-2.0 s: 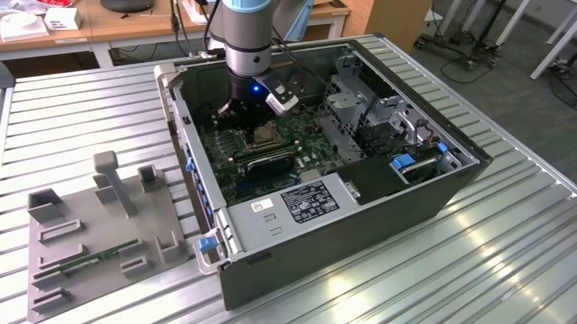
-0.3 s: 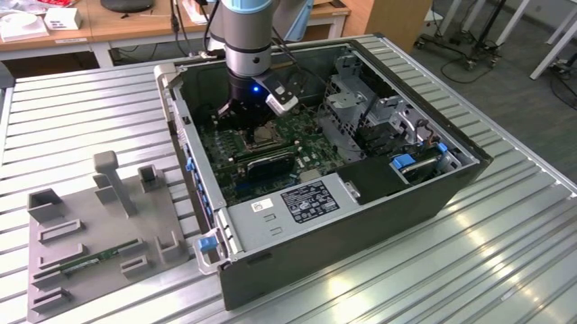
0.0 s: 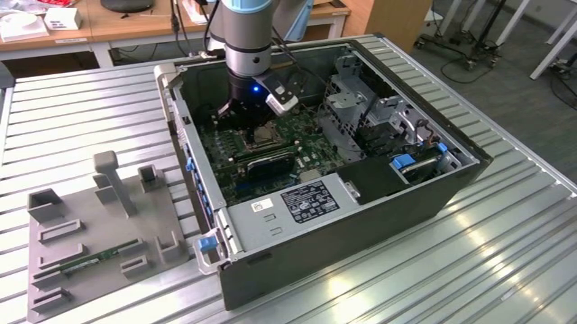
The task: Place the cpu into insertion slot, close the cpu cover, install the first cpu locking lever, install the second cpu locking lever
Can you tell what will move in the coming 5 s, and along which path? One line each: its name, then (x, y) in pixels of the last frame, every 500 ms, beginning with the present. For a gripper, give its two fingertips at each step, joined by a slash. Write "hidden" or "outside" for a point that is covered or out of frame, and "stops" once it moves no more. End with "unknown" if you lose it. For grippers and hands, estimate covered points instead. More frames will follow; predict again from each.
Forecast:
gripper: (251, 142)/(251, 142) (251, 141)/(251, 141) (251, 138)/(251, 139) (251, 136)/(251, 136) (251, 135)/(251, 135) (251, 135)/(251, 135) (252, 135)/(252, 135) (254, 134)/(254, 134) (257, 134)/(257, 134) (260, 133)/(260, 133) (263, 132)/(263, 132)

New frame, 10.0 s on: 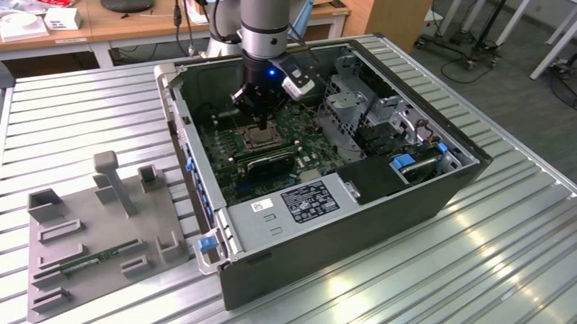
gripper: (263, 130)/(262, 130) (261, 131)/(261, 131) (258, 132)/(257, 132) (253, 133)/(253, 133) (249, 134)/(248, 134) (243, 136)/(243, 136) (239, 137)/(239, 137) (237, 137)/(236, 137) (235, 136)/(235, 136) (235, 134)/(235, 134) (235, 131)/(235, 131)

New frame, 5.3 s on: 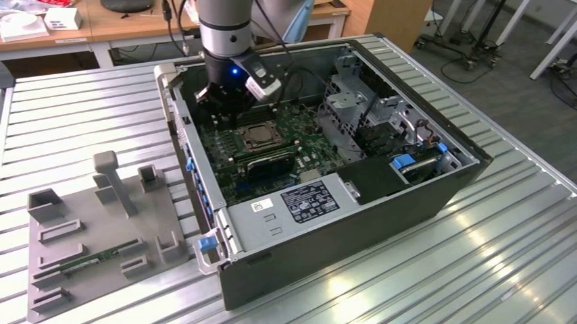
metal cpu locking lever: (234, 120) (234, 120) (234, 120) (234, 120) (234, 120) (234, 120) (235, 119) (237, 118) (239, 116) (242, 116) (245, 116)
gripper: (234, 130)/(234, 130) (231, 130)/(231, 130) (230, 129)/(230, 129) (229, 126)/(228, 126) (227, 124)/(227, 124) (226, 122)/(226, 122) (227, 121)/(227, 122) (230, 120)/(230, 120) (235, 119)/(235, 119) (242, 117)/(242, 117) (245, 117)/(245, 117)

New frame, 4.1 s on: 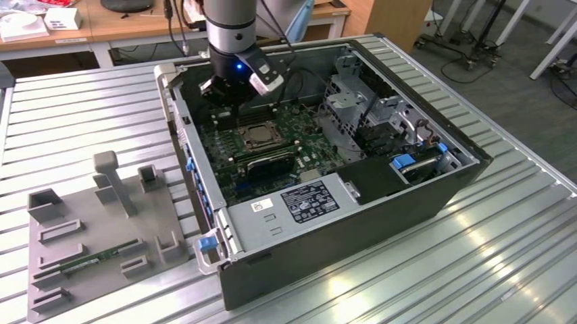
metal cpu locking lever: (240, 116) (243, 116) (245, 116) (248, 116) stops
gripper: (236, 119)/(236, 119) (243, 117)/(243, 117) (245, 117)/(245, 117) (248, 116)/(248, 116) stops

